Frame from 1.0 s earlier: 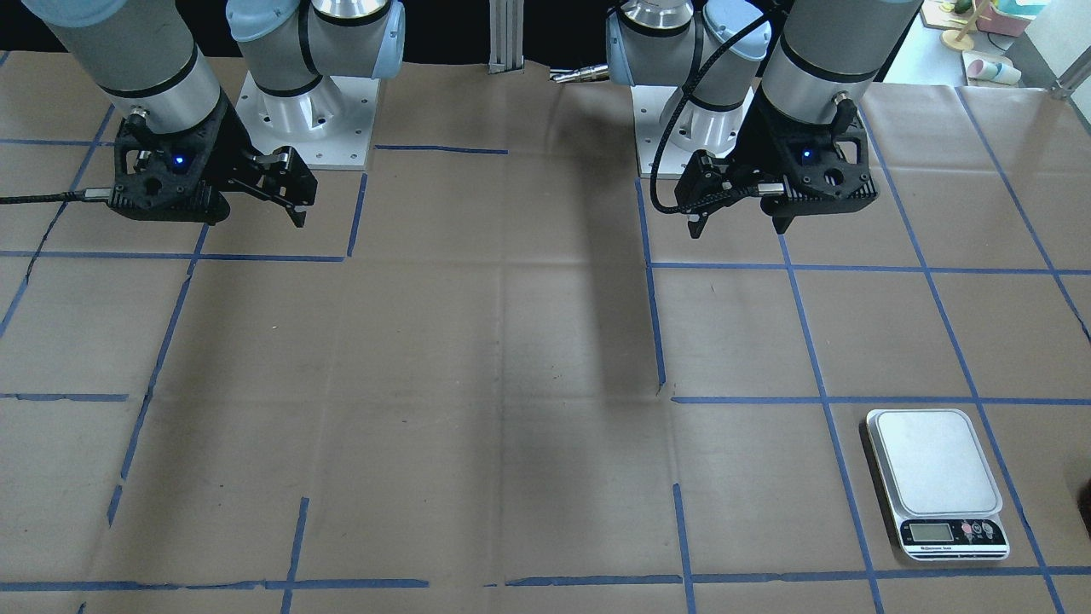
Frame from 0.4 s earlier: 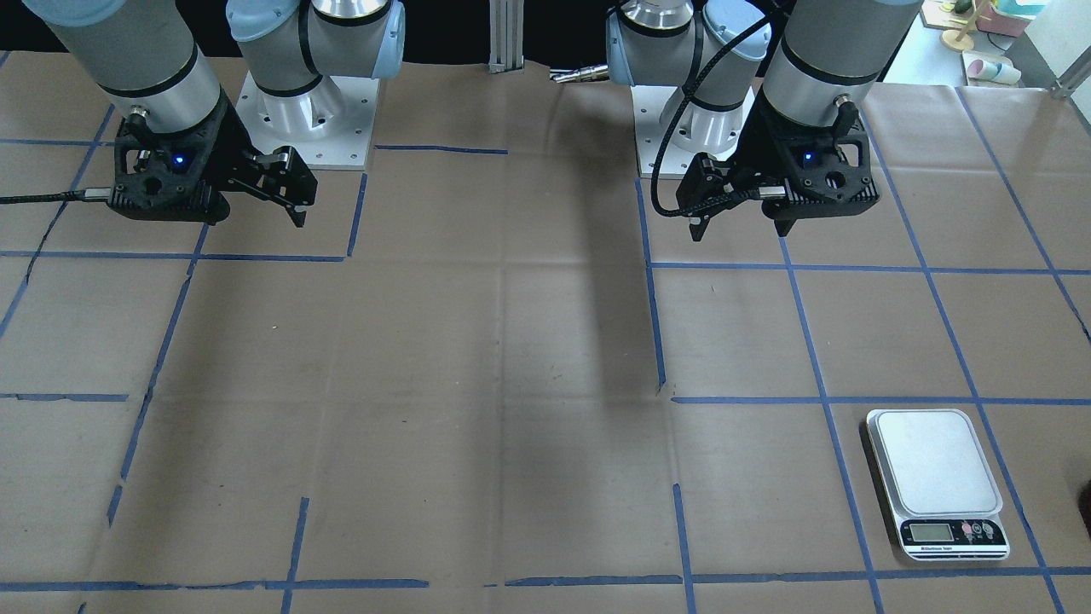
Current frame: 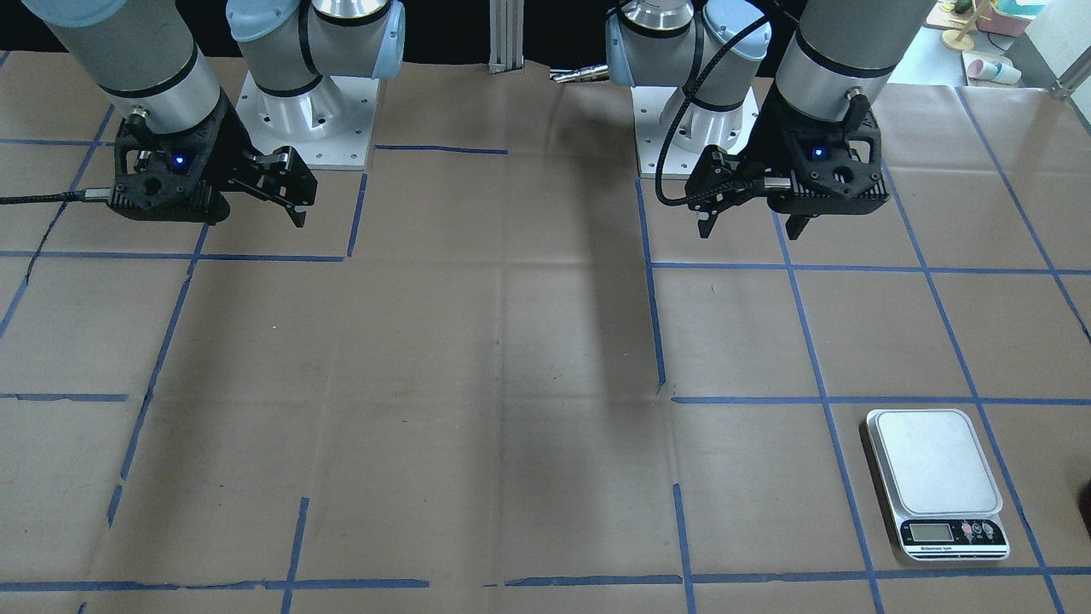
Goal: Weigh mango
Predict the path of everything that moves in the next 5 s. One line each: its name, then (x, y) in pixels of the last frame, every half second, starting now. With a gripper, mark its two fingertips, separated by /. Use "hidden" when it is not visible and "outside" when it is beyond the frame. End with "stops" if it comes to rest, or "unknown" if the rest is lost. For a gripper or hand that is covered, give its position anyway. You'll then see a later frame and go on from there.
robot's left gripper: (788, 236)/(708, 234) (966, 275)/(888, 272) outside/(1086, 353) outside outside outside outside/(1085, 507) outside/(1089, 510) outside (1071, 445)/(1031, 443) (968, 455)/(930, 455)

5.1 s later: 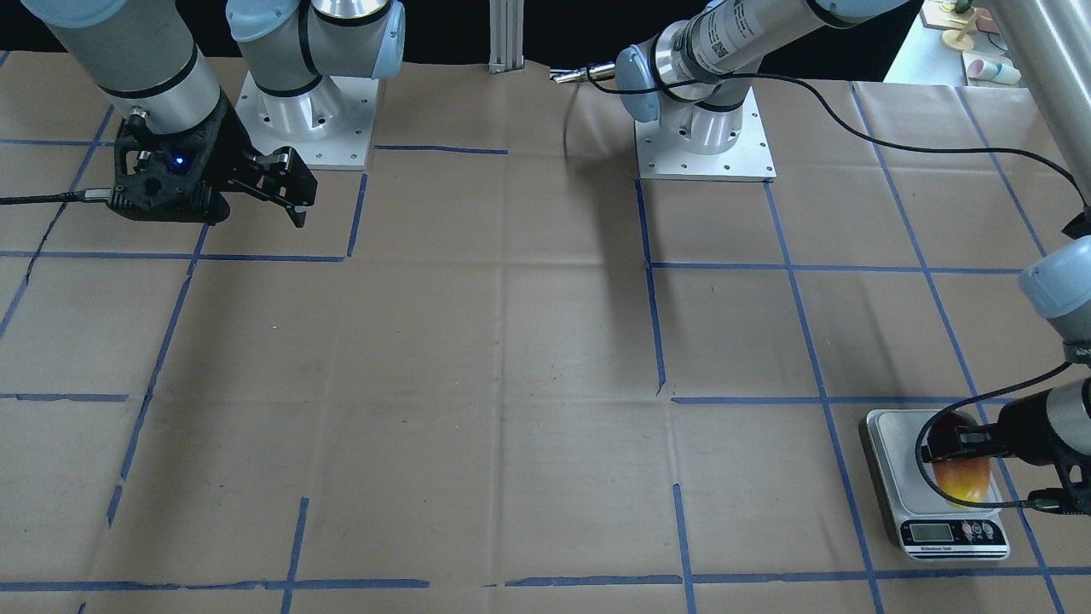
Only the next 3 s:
robot's left gripper: (962, 456)/(924, 456) (956, 465)/(913, 466) (1017, 447)/(954, 451) (1000, 356)/(933, 369) (861, 285)/(789, 300) (790, 241)/(716, 252) (769, 232)/(694, 241)

